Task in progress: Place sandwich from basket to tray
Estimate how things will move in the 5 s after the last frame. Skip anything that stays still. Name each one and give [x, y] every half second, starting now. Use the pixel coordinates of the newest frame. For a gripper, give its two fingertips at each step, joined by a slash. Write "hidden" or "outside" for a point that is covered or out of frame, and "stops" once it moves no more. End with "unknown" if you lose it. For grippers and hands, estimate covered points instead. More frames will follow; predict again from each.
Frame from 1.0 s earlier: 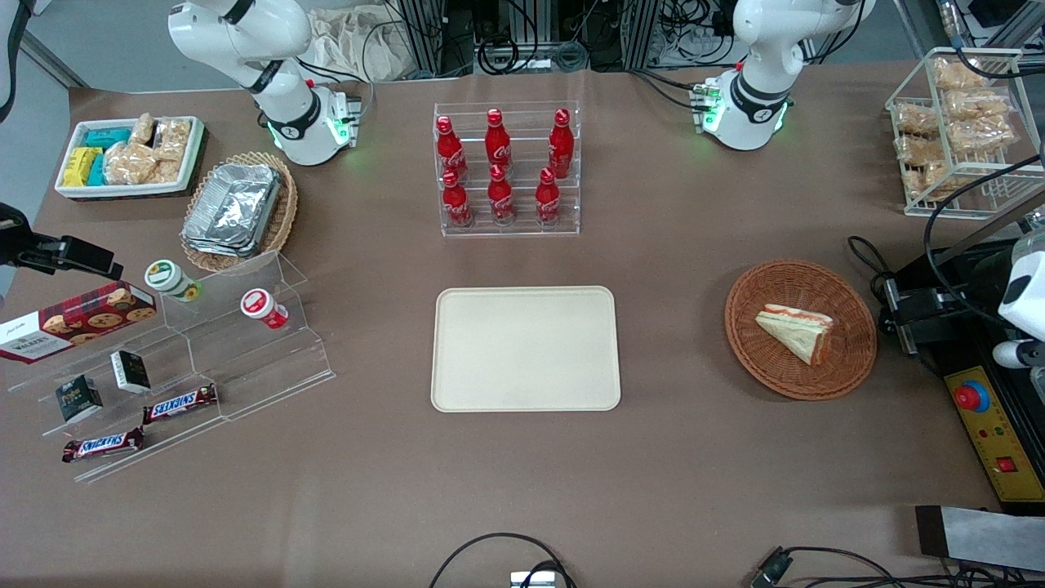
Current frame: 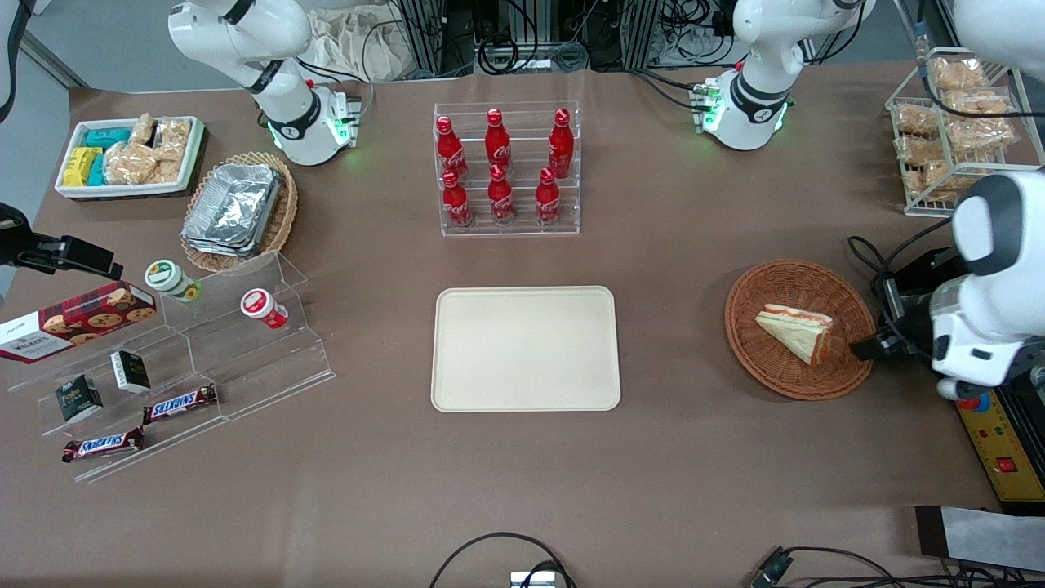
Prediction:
wrapped triangular sandwich: [797, 332] [797, 332] [797, 332] [802, 332] [815, 335] [803, 346] hidden hidden hidden [594, 367] [594, 367]
gripper: [857, 347]/[903, 323] [813, 349]/[852, 326] [797, 343]/[834, 321] [791, 340]/[822, 322] [818, 344]/[833, 335] [823, 352]/[835, 348] [665, 357]/[677, 357] [587, 364]/[598, 365] [583, 363]/[603, 364] [610, 353]/[661, 354] [692, 320]/[746, 315]

